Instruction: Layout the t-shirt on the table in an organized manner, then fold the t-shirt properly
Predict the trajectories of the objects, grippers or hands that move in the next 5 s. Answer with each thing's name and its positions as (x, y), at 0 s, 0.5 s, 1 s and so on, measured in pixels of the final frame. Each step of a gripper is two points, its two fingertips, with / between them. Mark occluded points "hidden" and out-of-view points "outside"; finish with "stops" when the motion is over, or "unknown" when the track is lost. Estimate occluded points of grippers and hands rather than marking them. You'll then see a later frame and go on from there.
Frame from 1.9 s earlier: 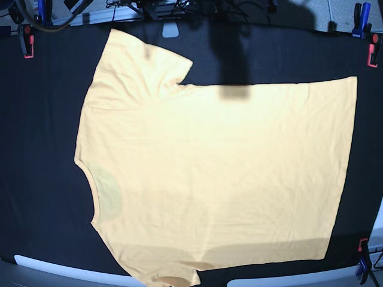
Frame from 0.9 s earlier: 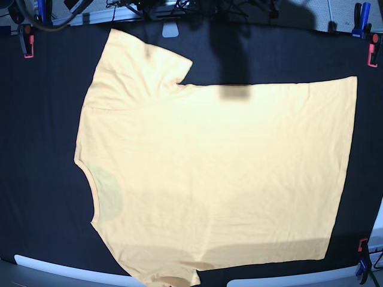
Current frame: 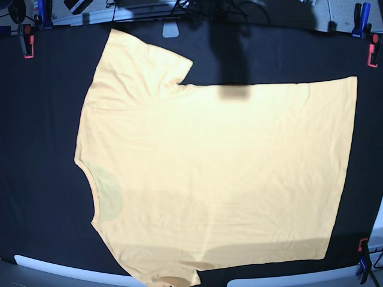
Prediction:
robot's left gripper: outside (329, 44)/(323, 36) (339, 83)/(335, 74) (354, 84)/(350, 76) (348, 87)/(343, 78) (354, 98)/(350, 90) (345, 91)/(345, 90) stops
robot's right gripper: outside (101, 23)/(96, 28) (82, 41)/(77, 47) (77, 67)/(72, 72) (75, 69)/(69, 74) (75, 69)/(69, 74) (74, 68)/(67, 76) (71, 69)/(60, 85) (69, 78)/(64, 93) (98, 75)/(97, 89) (116, 76)/(116, 83)

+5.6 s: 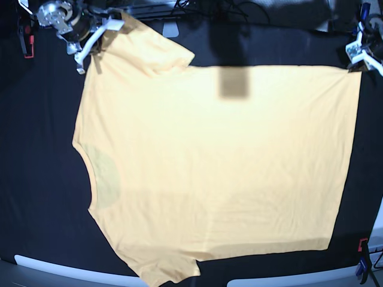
yellow t-shirt: (207, 152) (211, 139) (212, 136) (212, 136) (213, 137) (213, 141) (213, 159) (213, 167) (214, 170) stops
robot's left gripper: (350, 69)/(350, 68) (360, 47)/(359, 47) (363, 52)/(363, 52) (363, 52)/(362, 52) (363, 52)/(362, 52) (364, 60)/(363, 59) (365, 103)/(364, 103) (355, 127)/(355, 127) (358, 136)/(357, 136) (361, 146)/(361, 146) (359, 146)/(359, 146)
robot's right gripper: (97, 62)/(97, 62) (85, 38)/(85, 38) (97, 25)/(95, 41) (117, 32)/(115, 47) (124, 38)/(124, 39) (116, 77)/(116, 78) (88, 126)/(88, 127) (88, 146)/(87, 146) (108, 161)/(107, 162) (108, 174)/(108, 175) (107, 172)/(106, 173)

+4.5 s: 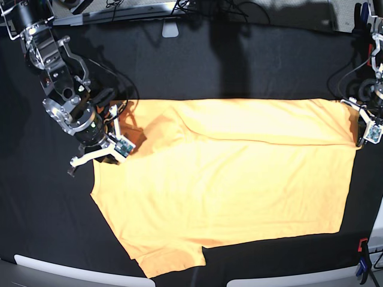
yellow t-shirt: (214, 172) (214, 172) (214, 172) (214, 172) (214, 172) (214, 171) (213, 167) (213, 149) (212, 132) (211, 127) (212, 124)
robot's left gripper: (361, 146)/(361, 146) (359, 146)/(359, 146) (379, 150)/(368, 144) (361, 112)/(351, 103) (360, 104)/(350, 94) (357, 102)/(350, 92) (350, 114)/(346, 103) (354, 98)/(354, 97) (362, 57)/(362, 57) (358, 52)/(358, 52) (358, 41)/(358, 41)
robot's right gripper: (108, 174)/(108, 175) (107, 172)/(106, 173) (106, 161)/(96, 171) (109, 119)/(100, 130) (105, 109)/(94, 126) (106, 126)/(105, 129) (101, 127)/(101, 127) (97, 122)/(97, 123) (81, 72)/(80, 72) (70, 66)/(70, 66) (70, 60)/(70, 60)

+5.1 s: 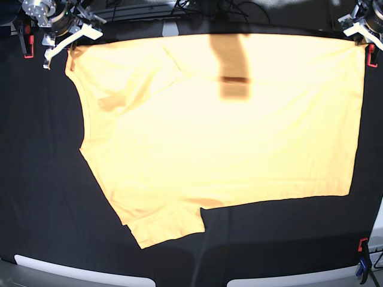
robot's left gripper: (358, 41)/(358, 40) (358, 41)/(358, 40) (374, 50)/(369, 33) outside/(372, 124) (368, 181)/(354, 182) (365, 193)/(352, 199) (359, 182)/(346, 187) (344, 180)/(333, 185) (342, 182)/(342, 182) stops
robot's right gripper: (69, 59)/(69, 60) (70, 47)/(70, 47) (83, 49)/(76, 60) (97, 104)/(86, 112) (112, 169)/(101, 173) (119, 206)/(109, 207) (114, 206)/(105, 207) (114, 205)/(105, 207) (109, 222)/(100, 224) (99, 215)/(88, 217) (98, 192)/(87, 193)

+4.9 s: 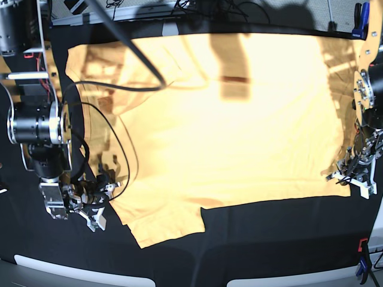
yellow t-shirt: (212, 123) (212, 123) (212, 124) (213, 122) (216, 115) (216, 101) (216, 92) (216, 90) stops
robot's left gripper: (341, 181)/(341, 181) (341, 181)/(341, 181) (332, 186)/(332, 186) (345, 190)/(345, 190) (356, 174)/(356, 174) (367, 148)/(367, 148) (363, 116)/(362, 116) (372, 111)/(357, 112) (364, 122)/(349, 123) (362, 125)/(346, 126) (362, 125)/(346, 125)
robot's right gripper: (99, 193)/(88, 194) (98, 187)/(91, 188) (97, 191)/(96, 191) (97, 197)/(97, 197) (92, 185)/(91, 185) (73, 160)/(73, 160) (67, 116)/(66, 116) (80, 136)/(63, 143) (91, 171)/(77, 173) (121, 167)/(108, 170) (123, 168)/(123, 168)

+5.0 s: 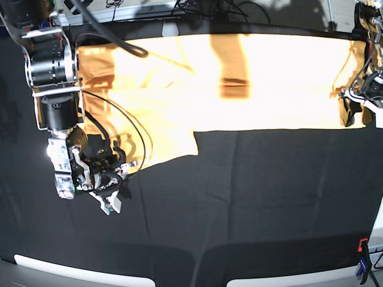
yellow t-shirt: (215, 88) (215, 88) (217, 85) (218, 85) (218, 84) (218, 84) (220, 85) (224, 86) (227, 86) (216, 86) (194, 86)
robot's left gripper: (362, 125)/(346, 125) (364, 129)/(348, 130) (365, 132)/(349, 133) (365, 132)/(349, 133) (365, 132)/(349, 133) (363, 124)/(347, 124) (373, 104)/(359, 107) (350, 93)/(344, 94) (358, 104)/(357, 104) (331, 110)/(330, 110) (236, 106)/(235, 105)
robot's right gripper: (123, 168)/(123, 168) (132, 175)/(131, 175) (156, 118)/(156, 119) (173, 64)/(173, 65) (186, 42)/(186, 43) (193, 48)/(184, 63) (161, 97)/(150, 110) (152, 108)/(140, 120) (148, 114)/(136, 127) stops

